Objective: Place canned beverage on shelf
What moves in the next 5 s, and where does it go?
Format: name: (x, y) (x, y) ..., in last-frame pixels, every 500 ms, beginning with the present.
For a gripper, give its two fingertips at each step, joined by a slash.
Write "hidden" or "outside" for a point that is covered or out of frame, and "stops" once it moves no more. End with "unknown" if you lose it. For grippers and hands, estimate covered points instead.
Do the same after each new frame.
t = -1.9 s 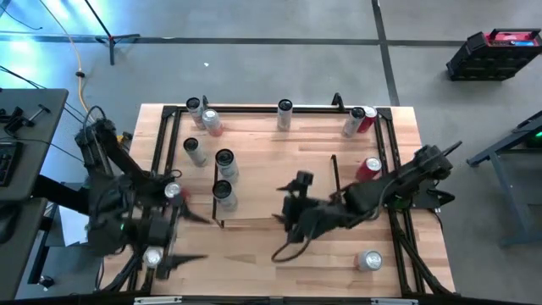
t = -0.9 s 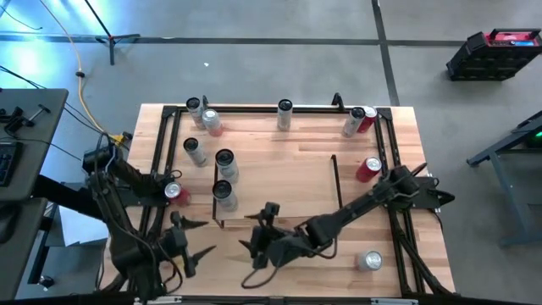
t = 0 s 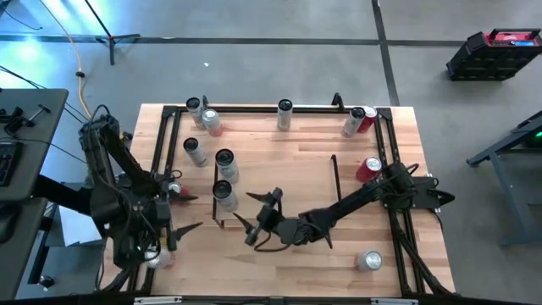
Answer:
robot's left gripper: (198, 198)/(202, 222) (197, 196)/(200, 220) (197, 203)/(199, 226) (195, 209)/(195, 233) (194, 211)/(193, 235) stops
robot's right gripper: (234, 212)/(245, 194) (222, 220)/(237, 205) (219, 211)/(235, 196) (221, 199)/(238, 187) (218, 192)/(234, 180) (216, 194)/(231, 182) (215, 196)/(227, 185) (216, 205)/(227, 191) (219, 209)/(229, 193) (227, 207)/(231, 190) (225, 205)/(227, 188)

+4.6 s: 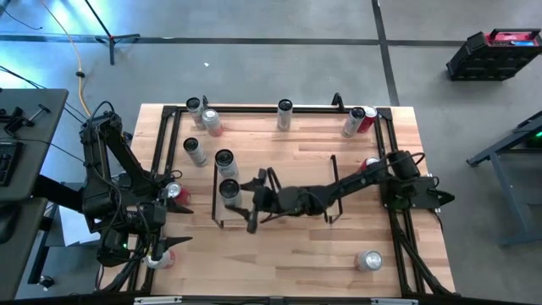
tall silver can with black lid: (231, 195) (229, 197) (228, 192) (228, 186) (228, 183) stops
robot's right gripper: (225, 206)/(229, 189) (225, 204)/(227, 187) (224, 198)/(227, 182) (224, 193)/(227, 177) (224, 189)/(228, 174) (224, 190)/(228, 174) (224, 188)/(228, 173) (223, 188)/(227, 173) (222, 189)/(226, 174) (222, 190)/(226, 174) (222, 194)/(226, 174)

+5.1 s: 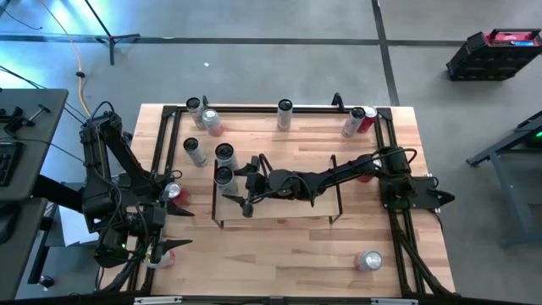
robot's left gripper: (194, 216)/(193, 241) (194, 217)/(193, 241) (194, 217)/(193, 241) (196, 220)/(195, 244) (198, 221)/(197, 245) (198, 221)/(197, 245) (198, 221)/(197, 245) (198, 221)/(197, 245) (197, 204)/(197, 228) (186, 167)/(189, 188) (179, 150)/(187, 168)
robot's right gripper: (222, 195)/(226, 175) (224, 196)/(228, 176) (233, 200)/(236, 179) (241, 216)/(242, 196) (238, 211)/(238, 191) (236, 205)/(237, 185) (235, 205)/(236, 184) (234, 202)/(235, 181) (245, 204)/(247, 182) (276, 235)/(278, 211) (305, 242)/(309, 220)

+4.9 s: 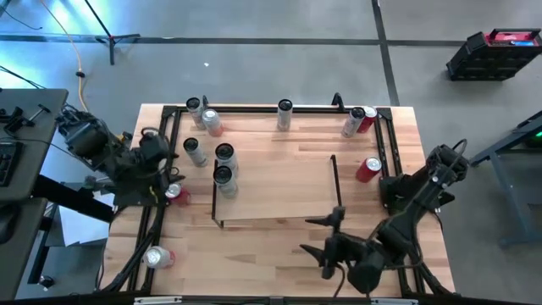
tall silver can with black lid and blue stripe: (196, 152) (196, 152) (196, 152) (196, 152) (196, 152) (197, 152) (199, 150) (198, 151) (195, 152) (182, 150) (174, 172)
robot's left gripper: (179, 155)/(186, 175) (176, 134)/(185, 153) (172, 131)/(181, 148) (178, 135)/(185, 151) (181, 138)/(187, 155) (187, 133)/(194, 150) (191, 135)/(199, 150) (194, 136)/(202, 151) (194, 140)/(199, 150) (176, 138)/(181, 150) (165, 162)/(166, 174)
robot's right gripper: (301, 243)/(305, 220) (311, 244)/(316, 222) (316, 234)/(325, 212) (320, 236)/(328, 213) (320, 235)/(328, 212) (320, 235)/(328, 212) (321, 238)/(328, 215) (321, 240)/(327, 216) (321, 240)/(327, 217) (317, 232)/(325, 209) (313, 224)/(322, 202)

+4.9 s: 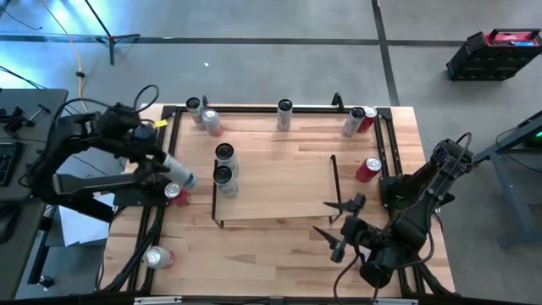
tall silver can with black lid and blue stripe: (174, 169) (173, 184) (166, 193) (168, 199) (189, 210) (200, 245) (204, 274) (206, 275) hidden hidden hidden
robot's left gripper: (167, 158)/(169, 169) (165, 170)/(160, 180) (159, 178)/(147, 189) (161, 165)/(145, 178) (183, 175)/(164, 187) (200, 226)/(184, 241) (204, 259)/(192, 277) (210, 267)/(199, 283) (211, 269)/(199, 282) (218, 266)/(206, 277) (227, 261)/(214, 273)
robot's right gripper: (313, 225)/(322, 203) (311, 226)/(320, 204) (310, 227)/(319, 205) (307, 231)/(316, 208) (307, 236)/(314, 212) (307, 241)/(313, 217) (303, 249)/(309, 225) (283, 274)/(286, 248) (267, 278)/(266, 253) (259, 281)/(257, 256) (256, 278)/(253, 254)

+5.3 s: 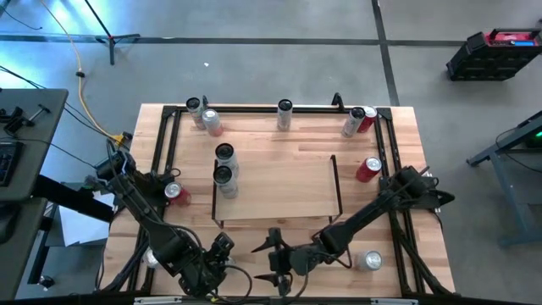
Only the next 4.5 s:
tall silver can with black lid and blue stripe: (219, 256) (219, 253) (218, 252) hidden (223, 251) (223, 251) (230, 251) (234, 252) stops
robot's left gripper: (228, 259)/(216, 273) (230, 256)/(219, 273) (227, 253)/(216, 271) (211, 246)/(204, 265) (201, 239)/(199, 259) (213, 242)/(211, 261) (221, 257)/(217, 277) (229, 265)/(223, 286) (218, 247)/(214, 268) (220, 247)/(218, 268)
robot's right gripper: (254, 277)/(251, 254) (254, 276)/(250, 254) (249, 269)/(247, 247) (245, 262)/(243, 240) (245, 262)/(243, 239) (247, 267)/(244, 244) (249, 268)/(246, 245) (255, 262)/(254, 241) (246, 265)/(248, 242) (243, 256)/(246, 234)

